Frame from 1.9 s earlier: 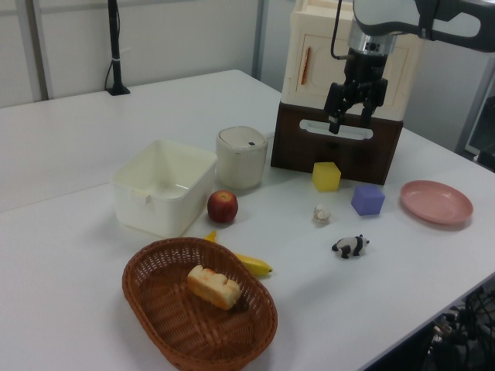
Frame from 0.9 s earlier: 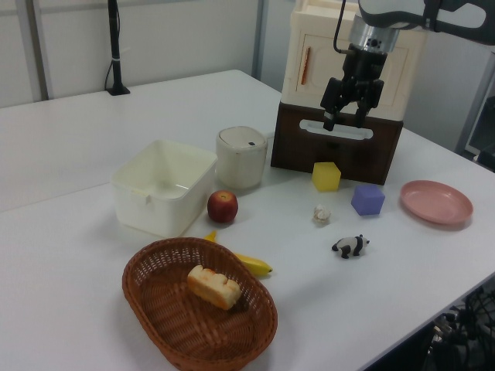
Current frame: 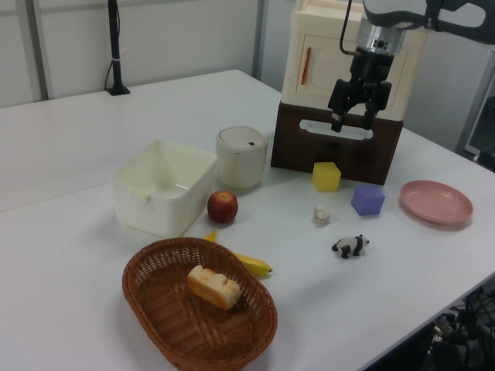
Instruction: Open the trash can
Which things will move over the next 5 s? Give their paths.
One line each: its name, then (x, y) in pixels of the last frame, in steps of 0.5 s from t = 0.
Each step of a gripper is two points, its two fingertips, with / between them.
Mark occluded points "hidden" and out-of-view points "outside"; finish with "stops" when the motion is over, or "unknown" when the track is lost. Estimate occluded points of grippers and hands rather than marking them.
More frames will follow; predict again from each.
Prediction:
gripper: (364, 129)/(336, 131) (367, 127)/(339, 128) (323, 125)/(313, 125) (304, 127)/(303, 127) (280, 123)/(279, 123) (268, 121)/(268, 121) (259, 130)/(259, 130) (256, 134)/(255, 134) (253, 137)/(253, 137) stops

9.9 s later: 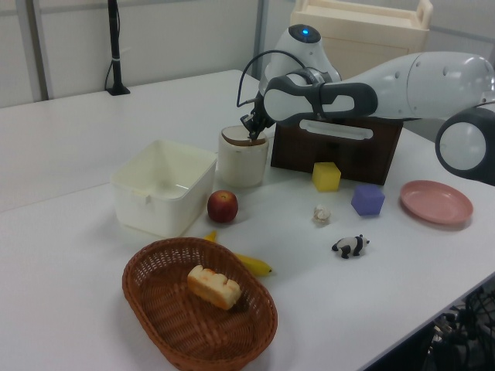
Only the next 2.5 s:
small cream trash can with lid: (243, 156) (243, 145) stops
gripper: (253, 137)/(253, 137) (266, 119)/(265, 119) (311, 128)/(289, 135) (338, 124)/(307, 132) (348, 121)/(316, 126) (351, 119)/(319, 123)

